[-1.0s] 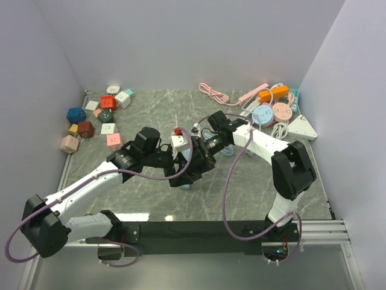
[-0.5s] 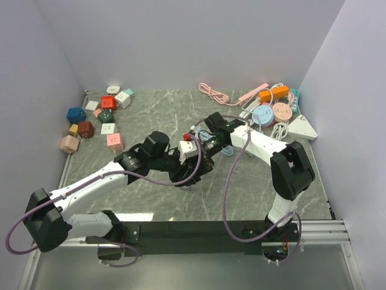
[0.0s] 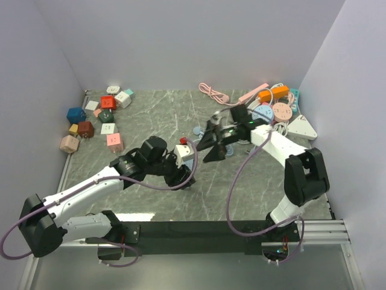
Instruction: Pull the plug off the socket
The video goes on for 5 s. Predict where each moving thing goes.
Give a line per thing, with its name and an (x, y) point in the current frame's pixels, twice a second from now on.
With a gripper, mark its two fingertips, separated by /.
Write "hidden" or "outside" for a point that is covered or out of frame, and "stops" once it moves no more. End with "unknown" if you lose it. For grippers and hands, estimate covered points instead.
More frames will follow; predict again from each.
light blue power strip: (186, 169) (186, 169) (186, 169) (186, 169) (188, 168) (205, 152) (245, 107) (268, 95) (251, 113) (250, 122) (253, 125)
black cube plug adapter: (186, 178) (136, 126) (107, 112) (110, 113) stops
robot's left gripper: (186, 171)/(191, 184) (130, 117)/(143, 117) (99, 114)/(110, 109) (96, 118)/(111, 108) (105, 106)/(121, 97) (114, 123)/(129, 114) (116, 124)/(130, 115) (117, 128)/(132, 119) (123, 140)/(136, 131) (127, 142)/(140, 133) (129, 137)/(141, 128)
robot's right gripper: (195, 150)/(203, 161) (202, 149)/(216, 156) (182, 164)/(200, 167) (179, 166)/(197, 167) (178, 167)/(191, 166) (199, 154)/(208, 156) (233, 91)/(242, 95) (266, 83)/(275, 88) (246, 109)/(254, 113) (242, 107)/(258, 115) (242, 101)/(259, 108)

